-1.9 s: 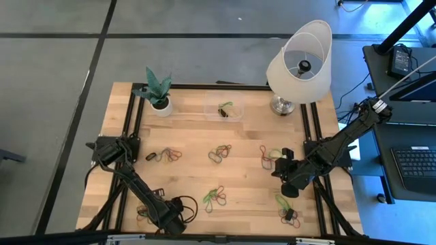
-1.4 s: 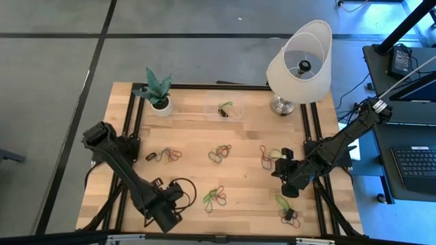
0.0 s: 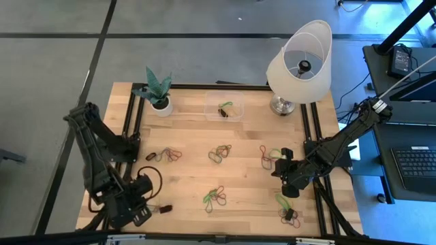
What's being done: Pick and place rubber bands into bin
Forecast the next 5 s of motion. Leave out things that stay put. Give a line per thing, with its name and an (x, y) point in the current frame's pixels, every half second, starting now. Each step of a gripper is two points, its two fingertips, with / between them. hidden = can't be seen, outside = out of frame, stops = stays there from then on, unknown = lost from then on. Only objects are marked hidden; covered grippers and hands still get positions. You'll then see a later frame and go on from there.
red rubber band: (154, 209) (144, 202) (162, 200) (155, 203) (157, 193) (155, 185) (155, 185) (156, 186) hidden hidden hidden
grey rubber band: (150, 208) (146, 202) (151, 199) (150, 199) (152, 192) (152, 192) (156, 199) stops
robot's left gripper: (146, 205)/(146, 205) (144, 196)/(144, 196) (143, 195)/(143, 195) (143, 188)/(143, 188) (146, 181)/(146, 181) (144, 184)/(144, 187) (146, 180)/(148, 188) (152, 171)/(157, 177) (156, 169)/(162, 172) (156, 181)/(162, 184) (159, 185)/(159, 185)
robot's right gripper: (272, 176)/(272, 176) (269, 172)/(269, 172) (263, 167)/(263, 166) (251, 165)/(251, 165) (225, 178)/(225, 178) (228, 175)/(228, 175) (232, 172)/(232, 172) (245, 173)/(245, 173) (263, 168)/(263, 168) (276, 164)/(276, 164) (281, 171)/(281, 171)

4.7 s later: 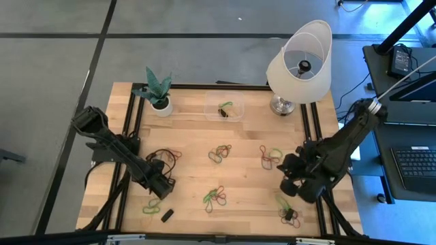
robot's left gripper: (156, 184)/(160, 185) (159, 184)/(160, 184) (165, 193)/(166, 193) (162, 191)/(168, 193) (161, 178)/(167, 179) (165, 176)/(170, 178) (167, 180)/(167, 180) (165, 174)/(166, 174) (168, 173)/(171, 176) (168, 176)/(170, 178) (167, 177)/(167, 177)

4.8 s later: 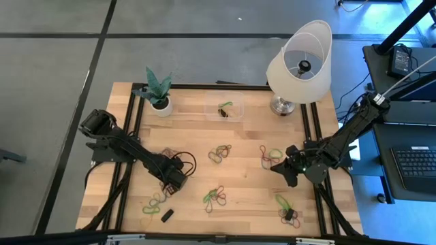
red rubber band: (169, 189) hidden hidden (177, 180) (193, 162) hidden hidden hidden hidden (214, 110) (214, 110)
robot's left gripper: (168, 175)/(169, 177) (163, 179)/(163, 179) (160, 190)/(160, 190) (170, 180)/(170, 180) (197, 138)/(197, 138) (217, 102)/(217, 102) (218, 101)/(218, 101) (214, 103)/(215, 105) (213, 104)/(214, 106) (218, 126)/(218, 126) (216, 156)/(216, 156)
robot's right gripper: (271, 170)/(271, 170) (271, 170)/(271, 169) (271, 169)/(271, 169) (271, 169)/(271, 169) (271, 169)/(271, 169) (271, 166)/(271, 166) (270, 154)/(270, 154) (269, 149)/(269, 149) (269, 148)/(269, 147) (268, 158)/(268, 158) (266, 164)/(266, 164)

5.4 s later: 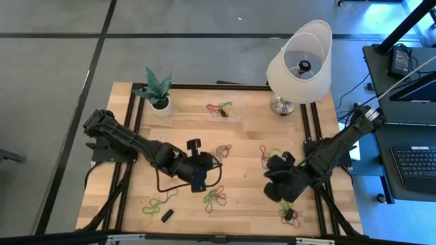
robot's left gripper: (210, 165)/(210, 165) (196, 172)/(196, 172) (181, 173)/(181, 173) (180, 173)/(180, 173) (180, 173)/(180, 173) (180, 173)/(180, 173) (181, 172)/(181, 173) (187, 158)/(187, 158) (192, 139)/(192, 139) (192, 128)/(192, 128) (192, 128)/(192, 128)
robot's right gripper: (265, 176)/(265, 176) (272, 191)/(272, 191) (279, 197)/(282, 194) (279, 198)/(281, 195) (279, 196)/(281, 195) (281, 194)/(281, 194) (270, 182)/(270, 181) (237, 147)/(237, 147) (214, 103)/(214, 103) (218, 101)/(218, 101) (225, 104)/(226, 103)

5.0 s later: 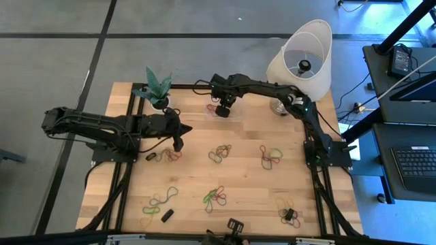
robot's left gripper: (192, 128)/(192, 128) (191, 125)/(192, 125) (189, 122)/(191, 127) (176, 123)/(178, 127) (158, 137)/(160, 140) (155, 145)/(159, 151) (147, 156)/(151, 163) (152, 160)/(152, 160) (163, 146)/(163, 146) (201, 117)/(201, 117) (226, 102)/(226, 102)
robot's right gripper: (225, 104)/(226, 103) (225, 103)/(227, 100) (213, 121)/(214, 120) (246, 147)/(247, 146) (261, 156)/(261, 155) stops

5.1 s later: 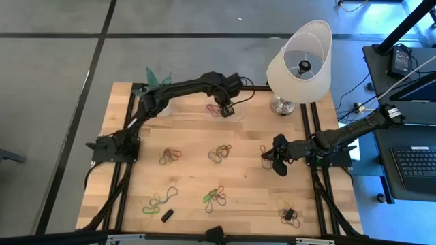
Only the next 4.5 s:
robot's left gripper: (225, 104)/(225, 104) (221, 104)/(223, 109) (216, 102)/(219, 107) (208, 142)/(208, 142) (191, 154)/(191, 154) (180, 157)/(180, 157) (177, 160)/(177, 160) stops
robot's right gripper: (262, 157)/(262, 157) (262, 156)/(262, 156) (262, 156)/(262, 156) (260, 156)/(260, 156) (250, 157)/(251, 156) (230, 169)/(231, 169) (226, 198)/(226, 197) (221, 208)/(221, 203) (225, 209)/(225, 207) (226, 209)/(226, 209)

